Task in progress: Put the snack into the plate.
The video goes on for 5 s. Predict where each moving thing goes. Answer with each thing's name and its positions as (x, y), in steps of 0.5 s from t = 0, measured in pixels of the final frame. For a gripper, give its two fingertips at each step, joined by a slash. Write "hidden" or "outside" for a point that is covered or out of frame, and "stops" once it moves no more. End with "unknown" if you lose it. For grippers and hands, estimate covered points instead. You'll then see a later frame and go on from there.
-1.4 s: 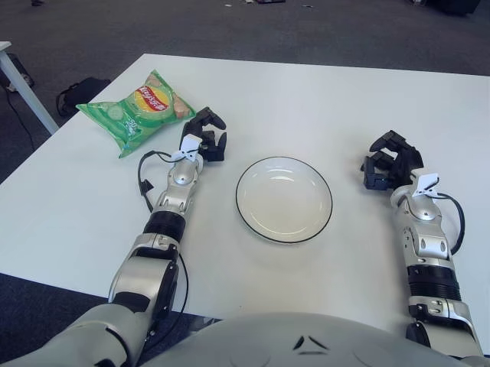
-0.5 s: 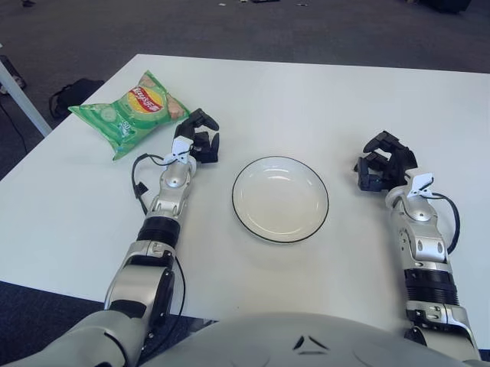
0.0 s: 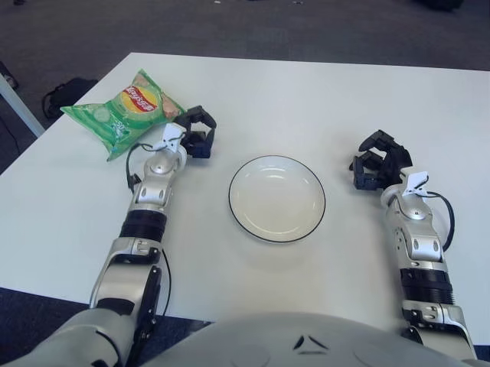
left gripper: (213, 130)/(214, 127) (204, 111)/(203, 104) (195, 92)/(191, 82) (186, 78)/(177, 61) (176, 85)/(157, 51) (164, 95)/(141, 50) (150, 109)/(131, 64) (141, 119)/(125, 76) (147, 118)/(126, 83) (153, 114)/(131, 90) (154, 116)/(134, 95)
right gripper: (356, 158)/(360, 150) (354, 157)/(358, 150) (352, 157)/(356, 150) (350, 157)/(355, 150) (351, 157)/(355, 150) (351, 157)/(355, 150) (351, 157)/(354, 150) (351, 157)/(353, 150) (351, 158)/(352, 150) stops

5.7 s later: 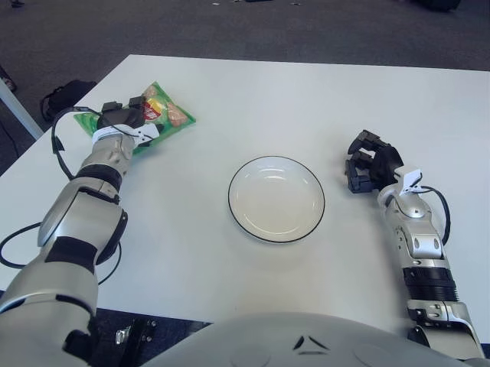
green bag of chips: (136, 124) (137, 122) (138, 121) (139, 120) (141, 119) (152, 115) (176, 106) (215, 67) (248, 72) (269, 117) (272, 152)
left gripper: (162, 126)/(143, 100) (160, 132)/(146, 103) (159, 138)/(149, 106) (156, 136)/(150, 103) (153, 134)/(150, 101) (159, 130)/(161, 96) (181, 124)/(188, 86) (221, 87)/(230, 44) (249, 94)/(265, 51) (260, 134)/(288, 101) (256, 164)/(293, 141)

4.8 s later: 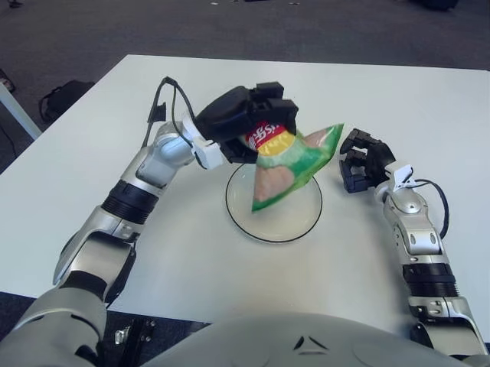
green bag of chips: (274, 144) (270, 165) (263, 179) (258, 179) (259, 179) stops
white plate with dark rim: (276, 199) (275, 198) (269, 196) stops
left gripper: (256, 157)/(293, 130) (256, 176)/(292, 156) (246, 192)/(289, 175) (232, 203)/(293, 175) (229, 209)/(302, 173) (227, 210)/(301, 166) (229, 200)/(301, 138) (215, 171)/(287, 101) (200, 142)/(254, 71) (190, 125)/(214, 64) (190, 121)/(204, 71)
right gripper: (341, 161)/(341, 153) (339, 161)/(339, 153) (337, 162)/(337, 154) (333, 162)/(334, 154) (330, 162)/(332, 154) (328, 160)/(330, 151) (327, 158)/(328, 150) stops

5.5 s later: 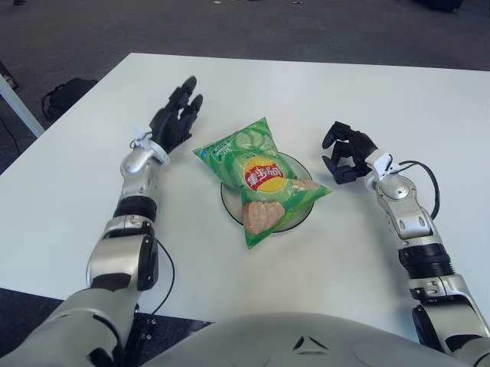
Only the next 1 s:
left gripper: (191, 117)/(194, 77) (193, 119)/(196, 92) (194, 121)/(198, 107)
right gripper: (323, 156)/(324, 148) (331, 154)/(333, 146) (340, 152)/(342, 144)

